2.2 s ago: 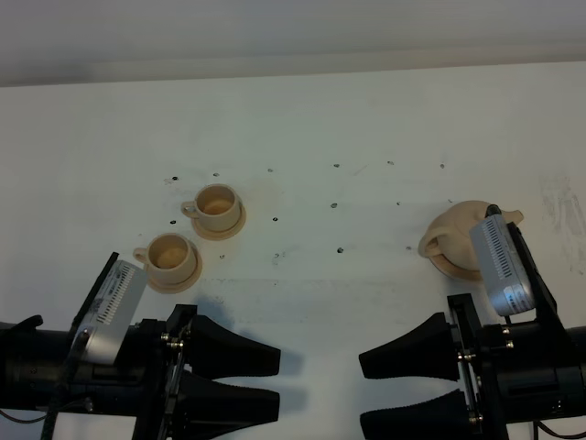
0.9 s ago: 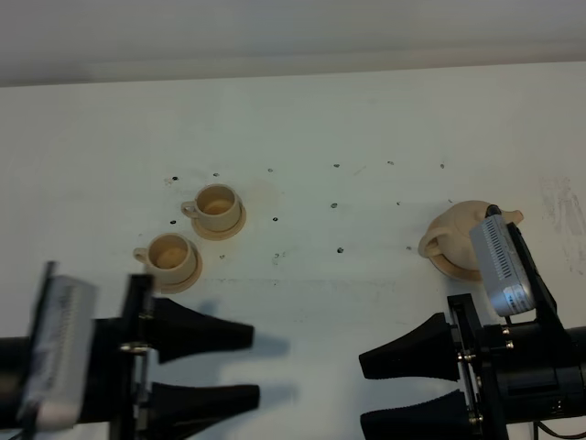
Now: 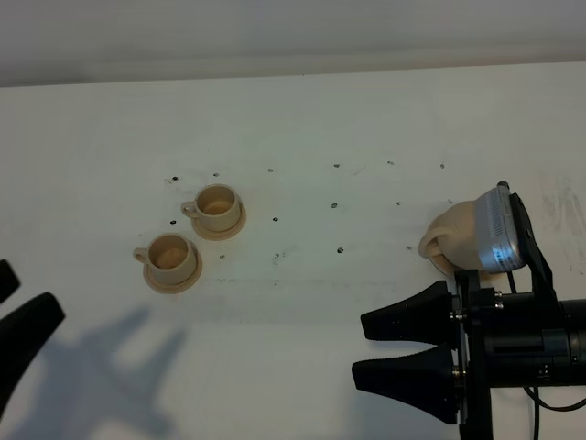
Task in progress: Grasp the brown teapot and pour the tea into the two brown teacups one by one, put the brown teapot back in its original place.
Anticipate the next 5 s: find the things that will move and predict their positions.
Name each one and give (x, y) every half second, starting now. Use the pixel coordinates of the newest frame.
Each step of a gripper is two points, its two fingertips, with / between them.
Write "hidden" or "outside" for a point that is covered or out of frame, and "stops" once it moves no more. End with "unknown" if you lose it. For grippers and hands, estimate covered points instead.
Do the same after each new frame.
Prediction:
right gripper: (363, 326)/(354, 376) (363, 322)/(353, 370) (371, 257)/(350, 294) (393, 180)/(361, 206) (416, 126)/(379, 144) (453, 104)/(416, 118) (526, 98)/(482, 115) (537, 121)/(489, 135) (455, 179)/(414, 197) (434, 207)/(397, 229) (435, 221)/(400, 244)

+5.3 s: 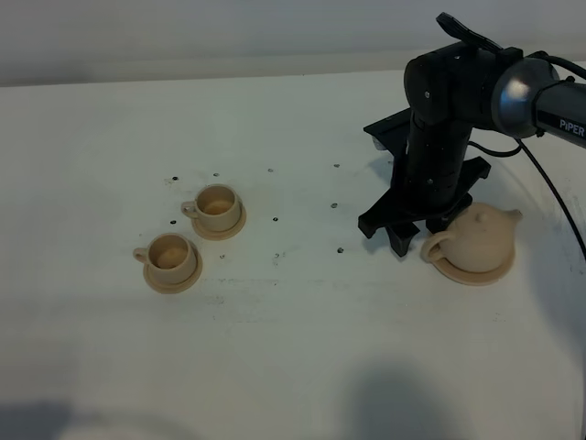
brown teapot: (474, 238) (478, 241) (484, 243) (486, 250) (486, 251) hidden (487, 251) stops
large brown saucer: (472, 250) (473, 253) (476, 254) (481, 261) stops
right gripper: (436, 230)/(401, 254) (441, 243)/(406, 266) (459, 264)/(424, 286) (482, 295)/(446, 318) (506, 307)/(468, 330) (517, 304)/(477, 326) (527, 276)/(481, 297) (543, 262)/(496, 283) (551, 262)/(509, 286) (547, 262)/(510, 286) (544, 259)/(507, 282)

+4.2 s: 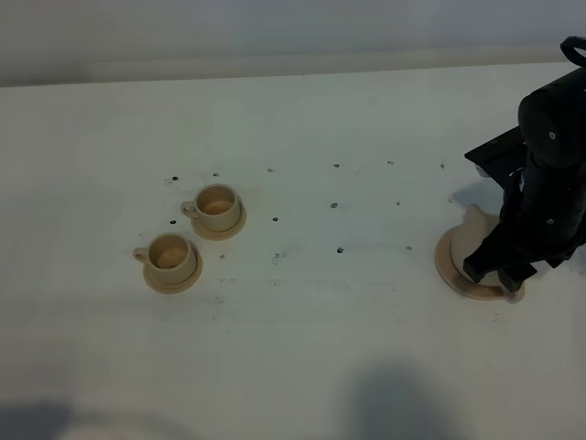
brown teapot: (487, 251) (487, 251) (487, 251) (487, 251) (487, 251) (487, 251) (487, 251) (486, 250) (484, 247) (479, 235) (474, 216)
right gripper: (552, 265)/(513, 291) (544, 260)/(508, 284) (543, 258)/(507, 281) (544, 260)/(508, 283) (544, 265)/(512, 287) (540, 272)/(512, 293) (531, 280)/(515, 293) (526, 284)/(518, 290) (525, 278)/(519, 284) (521, 263)/(515, 268) (515, 244)/(508, 249)

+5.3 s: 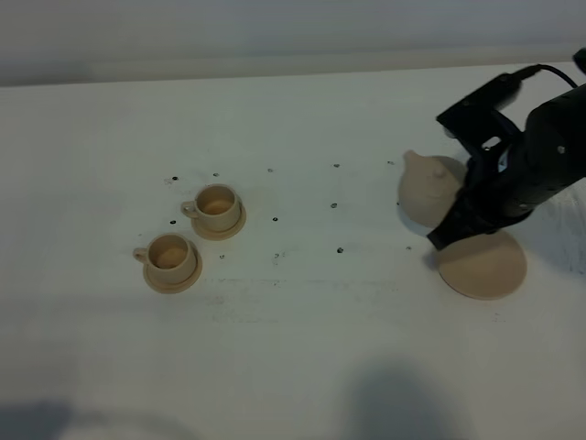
brown teapot: (436, 192) (355, 179) (295, 181) (276, 189) (269, 189) (258, 185) (256, 181) (257, 178) (257, 174) (256, 170) (255, 167)
right gripper: (477, 218)/(471, 224) (398, 199)/(392, 205) (340, 193)/(335, 200) (322, 194)/(319, 201) (315, 188)/(312, 194) (304, 178)/(302, 184) (299, 170)/(299, 176) (298, 163)/(298, 169) (296, 156)/(296, 163) (293, 150)/(293, 156) (290, 145)/(291, 150)

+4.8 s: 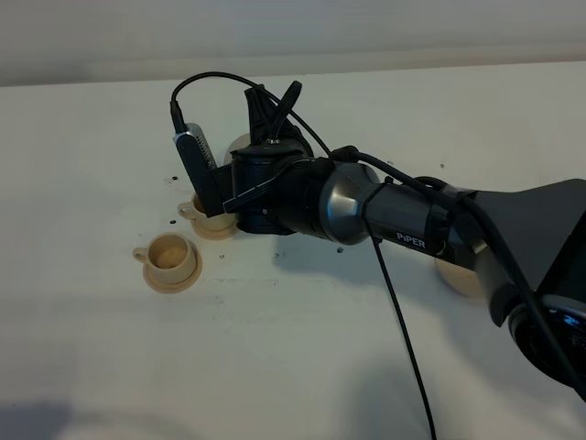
brown teapot: (255, 168) (255, 166) (254, 163) (252, 159) (252, 159) (254, 169) (256, 175) (258, 179) (268, 195) (270, 209) (253, 215)
right gripper: (290, 146)/(291, 151) (288, 142)/(290, 148) (286, 139)/(288, 144) (283, 134)/(285, 140) (282, 134)/(284, 139) (287, 144)/(289, 150) (293, 154)/(294, 161) (300, 165)/(300, 172) (313, 193)/(311, 200) (316, 216)/(312, 223) (299, 225)/(294, 231)

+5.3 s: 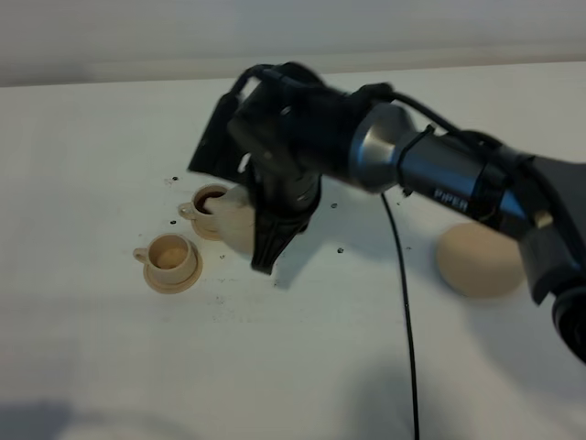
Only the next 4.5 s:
brown teapot: (245, 221) hidden hidden hidden hidden hidden (223, 217) (220, 214) (215, 211) (209, 210)
right gripper: (290, 230)/(286, 236) (280, 223)/(277, 229) (269, 216)/(268, 222) (261, 210)/(261, 216) (260, 208)/(261, 214) (259, 205)/(260, 212) (255, 197)/(257, 202) (249, 188)/(252, 193) (243, 184)/(245, 189) (235, 182)/(238, 187)

